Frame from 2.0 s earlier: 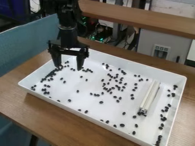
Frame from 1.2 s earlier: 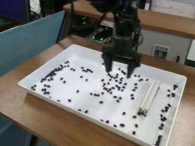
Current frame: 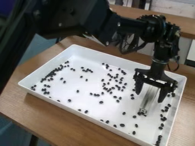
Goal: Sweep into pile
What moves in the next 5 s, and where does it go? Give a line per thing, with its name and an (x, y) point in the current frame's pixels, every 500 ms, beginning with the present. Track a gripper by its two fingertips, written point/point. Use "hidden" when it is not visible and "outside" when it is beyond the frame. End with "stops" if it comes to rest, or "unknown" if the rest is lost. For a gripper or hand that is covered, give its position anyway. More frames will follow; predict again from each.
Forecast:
silver aluminium sweeper bar: (150, 98) (151, 97) (158, 94) (169, 96) (167, 97) (155, 96) (143, 94) (102, 85) (59, 78) (86, 80) (127, 100)
black beans: (104, 89) (104, 89) (104, 89) (104, 89) (104, 89) (104, 89) (104, 89) (93, 87) (77, 86) (75, 85) (75, 85)
black robot gripper: (138, 94)/(160, 103) (141, 97)/(156, 103) (151, 95)/(163, 100) (163, 95)/(176, 100) (161, 97)/(173, 102) (150, 95)/(161, 100) (138, 93)/(149, 99) (98, 85)/(108, 88) (55, 78)/(65, 81) (83, 78)/(93, 82) (124, 97)/(135, 103)

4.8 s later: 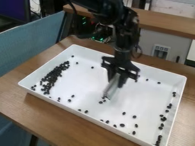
silver aluminium sweeper bar: (112, 85) (144, 116) (153, 123) (149, 123) (112, 111) (81, 98) (57, 89) (80, 82) (109, 82) (149, 93) (158, 96)
black beans: (75, 85) (75, 85) (75, 85) (75, 85) (74, 85) (70, 84) (67, 83) stops
black robot gripper: (110, 83)/(120, 88) (140, 113)/(152, 119) (147, 121)/(160, 127) (144, 122)/(157, 128) (108, 108)/(119, 113) (78, 95)/(88, 100) (53, 86)/(64, 90) (77, 80)/(87, 84) (107, 80)/(117, 85) (147, 91)/(158, 96) (155, 94)/(166, 99)

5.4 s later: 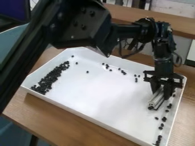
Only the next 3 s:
silver aluminium sweeper bar: (159, 97) (132, 88) (112, 81) (102, 76) (92, 71) (100, 78) (116, 89)
black robot gripper: (155, 94)/(166, 100) (128, 86)/(138, 90) (108, 79)/(118, 82) (98, 74)/(108, 77) (88, 69)/(98, 72) (97, 76)/(107, 80) (111, 87)/(122, 91)

